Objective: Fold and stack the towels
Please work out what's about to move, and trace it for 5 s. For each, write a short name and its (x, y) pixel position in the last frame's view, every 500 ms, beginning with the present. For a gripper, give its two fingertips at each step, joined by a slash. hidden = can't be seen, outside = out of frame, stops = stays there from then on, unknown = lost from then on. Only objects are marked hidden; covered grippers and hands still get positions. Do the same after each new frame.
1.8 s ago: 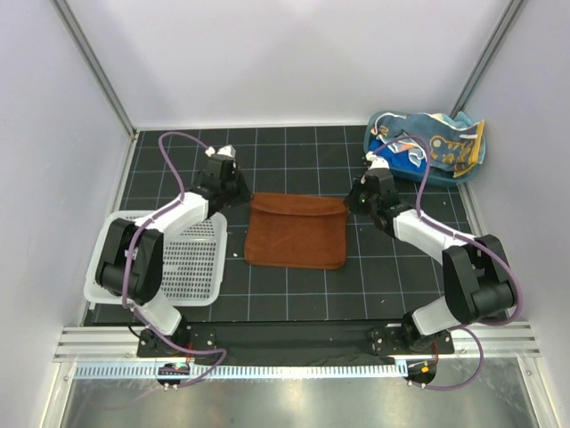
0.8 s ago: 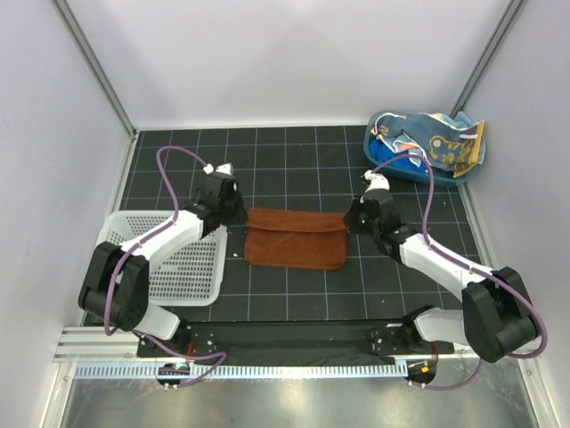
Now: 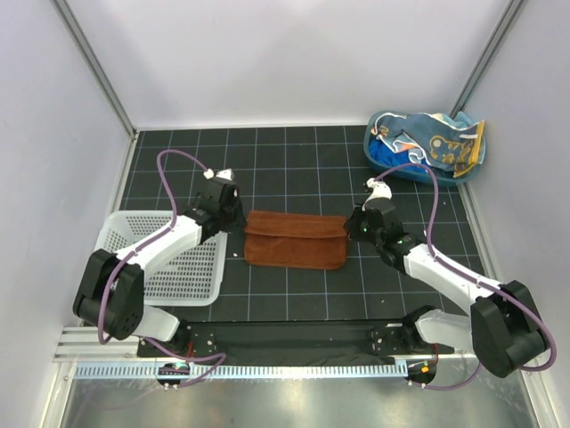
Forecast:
robot's left gripper: (244, 222)/(244, 222) (245, 226)/(245, 226) (244, 230)/(244, 230) (243, 232)/(243, 232) (245, 234)/(246, 234) (241, 235)/(246, 234) (258, 234)/(262, 234) (256, 250)/(258, 250) (254, 237)/(263, 237) (225, 196)/(239, 193) (183, 214)/(198, 208)
robot's right gripper: (347, 225)/(348, 225) (349, 231)/(349, 231) (348, 237)/(349, 237) (348, 237)/(349, 237) (347, 243)/(351, 244) (347, 236)/(356, 238) (334, 239)/(343, 241) (338, 255)/(345, 258) (344, 243)/(352, 245) (274, 230)/(283, 230) (247, 235)/(262, 234)

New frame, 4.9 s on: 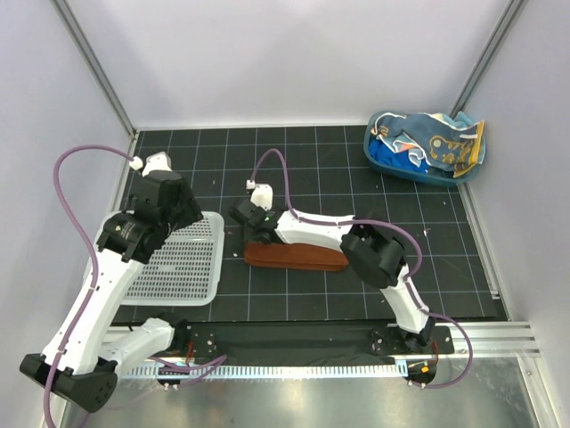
brown towel: (296, 243) (299, 243) (301, 244) (304, 245) (303, 245) (303, 245) (303, 245) (303, 245) (305, 245) (311, 247) (310, 247)
robot's left gripper: (183, 213)/(198, 207) (190, 222)/(205, 217) (197, 233)/(211, 228) (197, 233)/(212, 228) (198, 233)/(213, 229) (198, 228)/(214, 222) (196, 220)/(212, 214) (195, 220)/(211, 214) (198, 232)/(213, 226) (202, 240)/(217, 234) (211, 241)/(225, 235)
robot's right gripper: (247, 235)/(262, 235) (251, 236)/(263, 235) (262, 237)/(266, 237) (254, 242)/(268, 241) (251, 246)/(263, 245) (252, 241)/(265, 240) (251, 243)/(264, 241) (257, 245)/(264, 244) (262, 245)/(263, 244) (269, 242)/(271, 242) (274, 229)/(275, 229)

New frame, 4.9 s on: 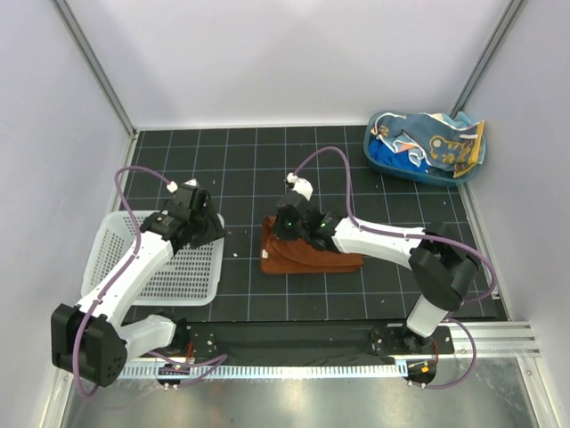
brown towel: (310, 247) (309, 247) (308, 247) (308, 247) (309, 247) (312, 247) (317, 247) (315, 247) (312, 246) (308, 245) (294, 244)
white perforated basket: (155, 259) (155, 259) (155, 259) (155, 259) (155, 259) (155, 259) (155, 259) (157, 258) (160, 257) (170, 255) (171, 255)
robot's left gripper: (210, 239)/(224, 234) (212, 240)/(226, 234) (211, 236)/(226, 230) (196, 215)/(212, 207) (195, 211)/(211, 203) (200, 229)/(215, 222) (205, 240)/(220, 232) (212, 240)/(226, 234) (222, 241)/(236, 236) (233, 231)/(246, 225) (211, 193)/(228, 185)
robot's right gripper: (273, 230)/(275, 230) (266, 240)/(268, 240) (249, 241)/(265, 238) (256, 248)/(271, 244) (267, 247)/(271, 246) (273, 246)/(275, 246) (276, 241)/(278, 241) (273, 239)/(275, 239) (272, 233)/(274, 233) (274, 228)/(275, 228) (264, 225)/(265, 226)

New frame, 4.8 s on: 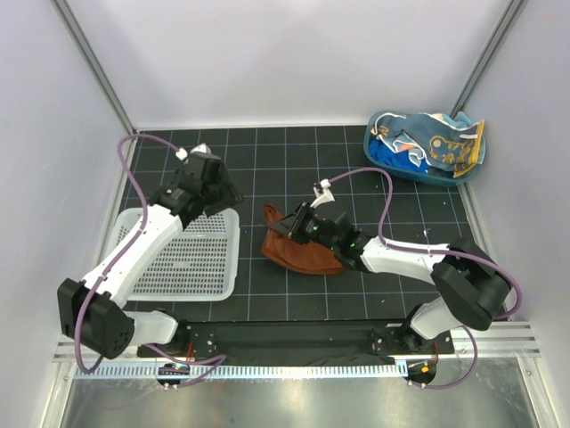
brown towel: (305, 245) (276, 243) (246, 241) (219, 239) (210, 239) (202, 240) (192, 241) (193, 243) (220, 247) (241, 245) (246, 244)
white perforated basket: (171, 255) (171, 255) (171, 255) (171, 255) (171, 255) (168, 254) (160, 253) (158, 253) (176, 252) (196, 247) (201, 245)
robot's left gripper: (225, 205)/(241, 197) (194, 193)/(211, 184) (177, 187)/(196, 178) (166, 176)/(185, 168) (160, 180)/(180, 173) (155, 187)/(176, 181) (158, 190)/(179, 184) (155, 192)/(178, 184) (158, 191)/(181, 184) (149, 202)/(171, 192) (122, 225)/(138, 209)
robot's right gripper: (272, 226)/(273, 227) (232, 210)/(234, 211) (211, 220)/(213, 220) (188, 215)/(190, 216) (173, 218)/(175, 219) (161, 223)/(163, 223) (150, 225)/(152, 225) (157, 230)/(159, 231) (199, 244)/(201, 245) (223, 240)/(225, 241) (224, 241)/(226, 242)

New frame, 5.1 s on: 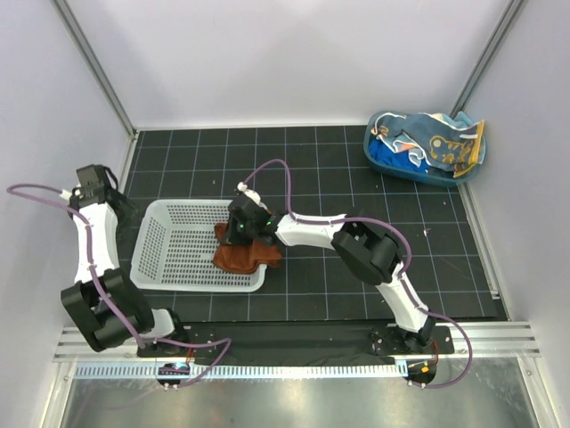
brown towel: (246, 244) (244, 244) (234, 242) (219, 241) (211, 247) (207, 250) stops
robot's left gripper: (125, 237)/(138, 220) (132, 248)/(139, 230) (134, 245)/(140, 227) (136, 246)/(143, 228) (138, 245)/(144, 227) (136, 245)/(143, 226) (120, 222)/(130, 201) (182, 182)/(203, 170) (271, 209)/(295, 210) (274, 212)/(297, 214) (260, 213)/(283, 215)
robot's right gripper: (223, 242)/(225, 242) (221, 243)/(223, 243) (199, 236)/(201, 236) (182, 224)/(184, 225) (175, 230)/(180, 232) (168, 231)/(185, 233) (198, 202)/(218, 201) (303, 208)/(321, 211) (359, 190)/(375, 197) (379, 143)/(393, 152) (383, 128)/(397, 136)

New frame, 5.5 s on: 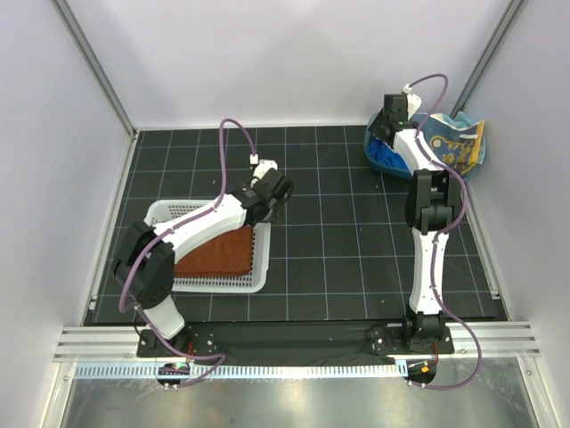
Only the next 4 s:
blue and yellow patterned towel: (433, 141) (432, 142) (432, 142) (432, 142) (432, 142) (432, 142) (432, 142) (433, 141) (422, 124)
robot's left gripper: (246, 213)/(270, 215) (239, 215)/(262, 217) (238, 214)/(262, 216) (238, 213)/(262, 215) (238, 213)/(262, 215) (238, 213)/(262, 215) (238, 213)/(262, 215) (239, 210)/(263, 211) (242, 194)/(267, 195)
robot's right gripper: (375, 130)/(386, 137) (372, 132)/(379, 138) (375, 132)/(381, 135) (375, 129)/(381, 133) (375, 125)/(382, 130) (376, 120)/(381, 124) (375, 126)/(379, 129) (378, 123)/(378, 123) (399, 74)/(399, 74)

